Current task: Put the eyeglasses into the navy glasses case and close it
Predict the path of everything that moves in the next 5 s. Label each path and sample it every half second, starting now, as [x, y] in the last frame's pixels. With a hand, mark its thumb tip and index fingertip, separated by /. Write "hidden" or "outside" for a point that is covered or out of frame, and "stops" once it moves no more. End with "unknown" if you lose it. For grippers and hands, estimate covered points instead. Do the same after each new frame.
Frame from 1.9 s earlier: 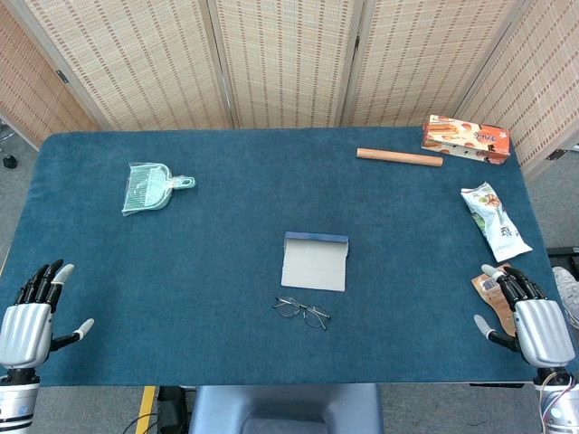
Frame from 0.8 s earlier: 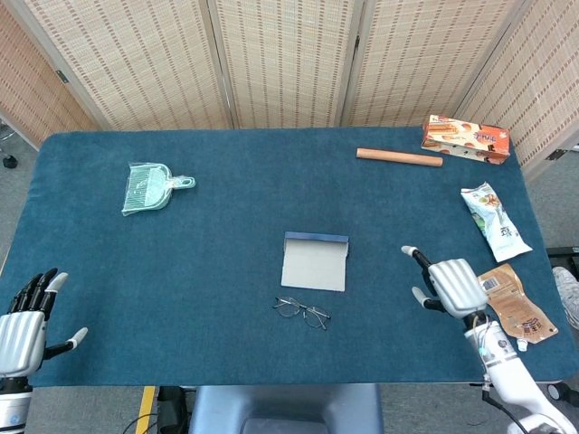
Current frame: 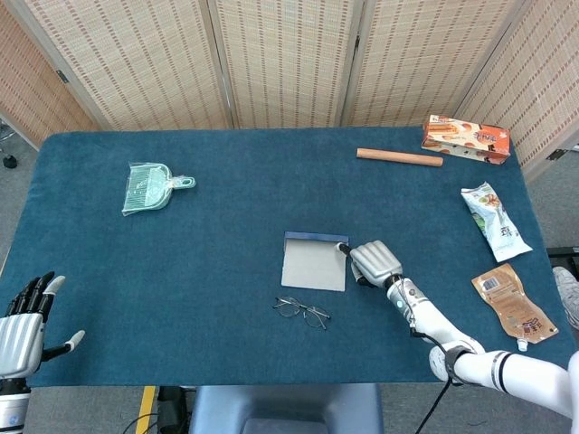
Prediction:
navy glasses case: [315, 261] [318, 256] [320, 250] stops
left robot hand: [82, 333]/[63, 278] [79, 334]/[60, 278] [76, 335]/[56, 280] [75, 338]/[54, 283] [74, 339]/[54, 284] [74, 339]/[54, 284] [74, 341]/[54, 286] [73, 342]/[52, 287] [72, 343]/[51, 288] [68, 345]/[46, 290] [67, 345]/[44, 291]
right robot hand: [354, 265]/[339, 246] [353, 253]/[339, 234] [333, 258]/[316, 232] [319, 308]/[306, 286] [312, 318]/[300, 297] [301, 322]/[291, 303] [309, 309]/[298, 292] [312, 305]/[300, 286] [304, 306]/[284, 287] [295, 307]/[272, 296] [300, 309]/[281, 299]

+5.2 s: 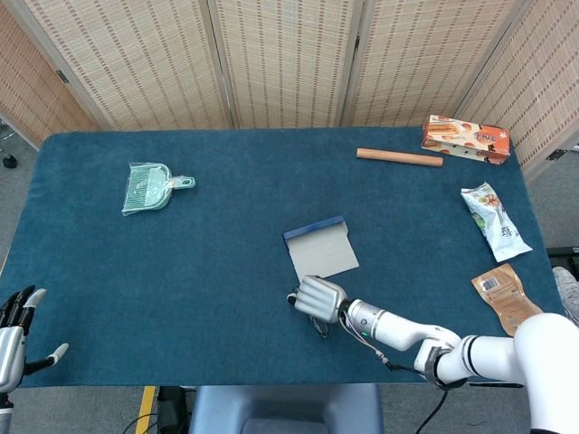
thin-framed eyeglasses: [310, 314] [314, 314] [315, 317] [316, 322] [316, 302] [332, 264] [329, 262] [329, 265] [326, 263] [323, 254] [322, 242]
left robot hand: [67, 345]/[44, 291] [68, 344]/[46, 289] [68, 344]/[46, 290] [69, 344]/[47, 290] [69, 344]/[48, 289] [73, 344]/[54, 289] [75, 344]/[56, 290] [75, 344]/[57, 290] [72, 345]/[52, 291] [66, 347]/[46, 293] [65, 347]/[44, 293]
right robot hand: [306, 310]/[290, 297] [312, 317]/[295, 306] [312, 318]/[296, 308] [311, 320]/[297, 311] [313, 299]/[301, 289] [329, 263]/[319, 249] [329, 259]/[308, 232] [330, 265]/[303, 233] [327, 263]/[299, 230] [319, 253]/[292, 218] [316, 241]/[291, 203]

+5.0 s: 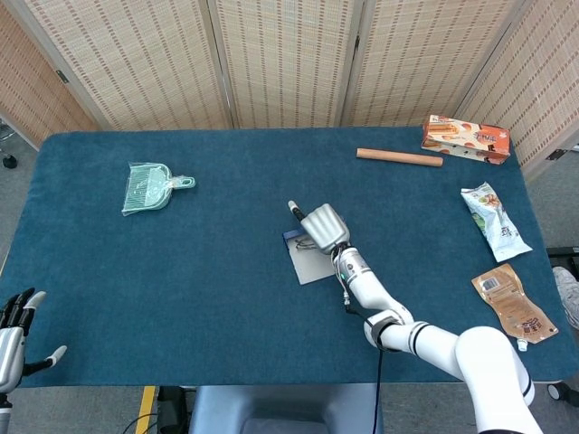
thin-framed eyeglasses: [322, 242] [322, 238] [324, 240] [324, 240] [320, 240] [314, 240] [314, 240] [314, 240] [314, 240] [314, 239] [308, 235]
right robot hand: [316, 241]/[291, 203] [315, 236]/[291, 199] [327, 242]/[300, 207] [347, 245]/[323, 208] [341, 242]/[319, 204] [336, 244]/[313, 205] [342, 254]/[316, 213] [353, 271]/[326, 230] [355, 273]/[329, 233] [352, 272]/[326, 232] [345, 264]/[321, 228]

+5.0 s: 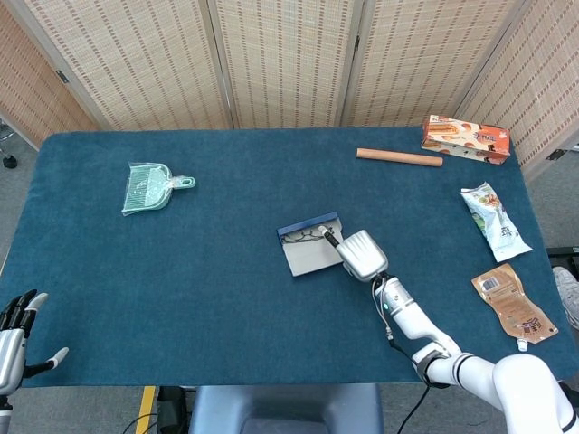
navy glasses case: [313, 244] [312, 241] [311, 239] [319, 254] [331, 271] [320, 269] [321, 266] stops
thin-framed eyeglasses: [308, 235] [308, 235] [308, 235] [316, 250] [328, 272] [320, 270] hidden hidden hidden hidden hidden
left robot hand: [67, 349]/[46, 295] [67, 349]/[46, 295] [69, 349]/[48, 295] [75, 348]/[56, 293] [81, 345]/[63, 290] [78, 347]/[61, 292] [77, 347]/[59, 292] [72, 349]/[53, 293] [73, 349]/[55, 294] [73, 350]/[54, 295] [81, 342]/[63, 287]
right robot hand: [345, 264]/[321, 228] [327, 263]/[313, 241] [327, 260]/[318, 242] [337, 272]/[327, 256] [351, 285]/[341, 269] [330, 274]/[318, 256] [324, 267]/[308, 242] [324, 265]/[301, 236] [329, 271]/[309, 245] [326, 266]/[311, 246] [353, 271]/[325, 222]

